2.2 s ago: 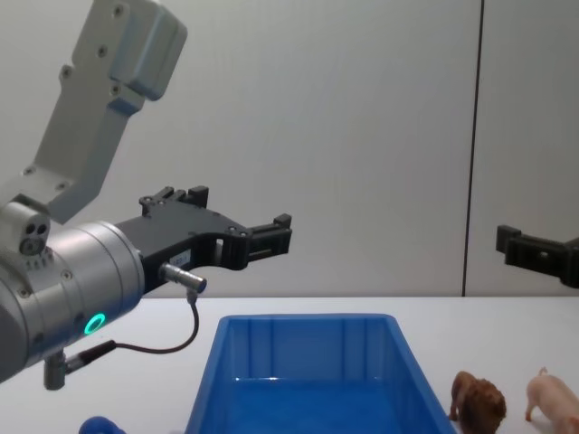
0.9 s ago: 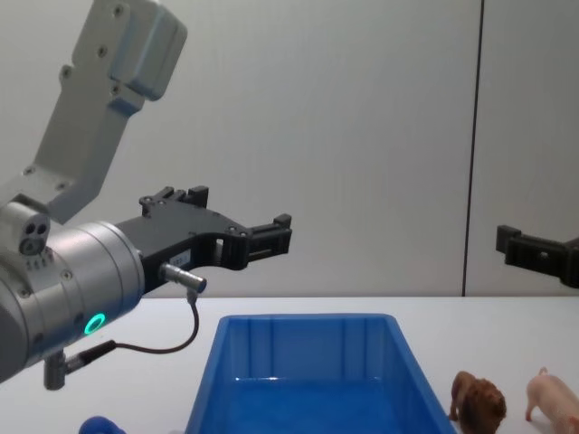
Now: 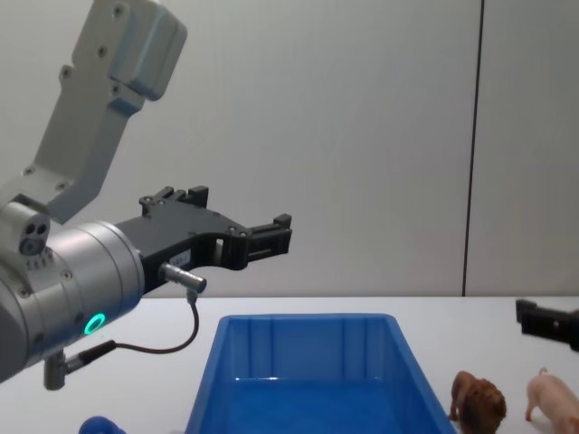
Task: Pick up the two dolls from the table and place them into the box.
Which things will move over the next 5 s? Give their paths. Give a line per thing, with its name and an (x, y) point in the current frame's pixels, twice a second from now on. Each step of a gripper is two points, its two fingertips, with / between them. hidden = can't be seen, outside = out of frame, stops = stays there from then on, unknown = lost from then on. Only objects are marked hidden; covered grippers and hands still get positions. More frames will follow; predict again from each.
pink toy pig: (556, 404) (556, 404) (556, 404) (556, 396) (532, 338) (460, 281) (382, 336) (306, 418) stops
right gripper: (522, 311)/(577, 286) (524, 372)/(577, 340) (533, 415)/(577, 382) (546, 416)/(577, 394) (524, 359)/(564, 346) (455, 303)/(496, 292) (372, 300)/(429, 285) (289, 311)/(365, 289) (331, 316)/(410, 294) (408, 324)/(490, 300) (457, 361)/(538, 331)

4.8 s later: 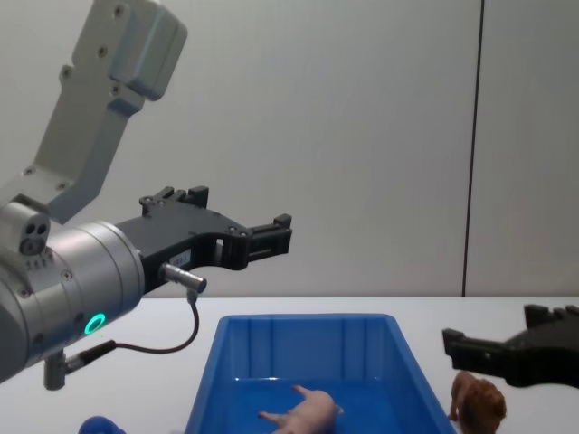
brown toy lion: (478, 404) (478, 404) (478, 404) (475, 378) (473, 346) (442, 368) (405, 404) (375, 432) stops
left gripper: (284, 226)/(201, 196) (284, 226)/(201, 196) (284, 226)/(201, 196) (284, 226)/(201, 196) (284, 226)/(201, 196) (284, 226)/(201, 196) (284, 226)/(201, 196) (282, 228)/(198, 198) (269, 235)/(186, 206) (257, 243)/(173, 215) (220, 282)/(137, 256)
right gripper: (450, 341)/(533, 315) (468, 391)/(545, 354) (460, 412)/(520, 381) (459, 386)/(510, 360) (460, 349)/(502, 327) (430, 326)/(481, 304) (391, 305)/(457, 283) (370, 291)/(449, 268) (421, 298)/(503, 277) (473, 305)/(557, 286) (495, 309)/(577, 290)

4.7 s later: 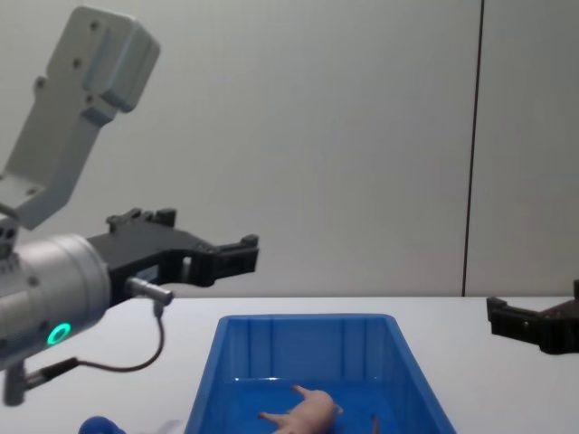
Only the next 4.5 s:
blue toy figure: (102, 432) (102, 432) (102, 432) (99, 429) (94, 426) (90, 422) (109, 367) (181, 314) (230, 331) (245, 395)
left gripper: (252, 246)/(168, 218) (199, 307)/(117, 281) (147, 368)/(65, 344) (127, 390)/(60, 370) (116, 402)/(66, 388) (104, 414)/(71, 406) (121, 358)/(89, 350) (194, 305)/(162, 295) (271, 276)/(225, 259) (330, 263)/(261, 235)

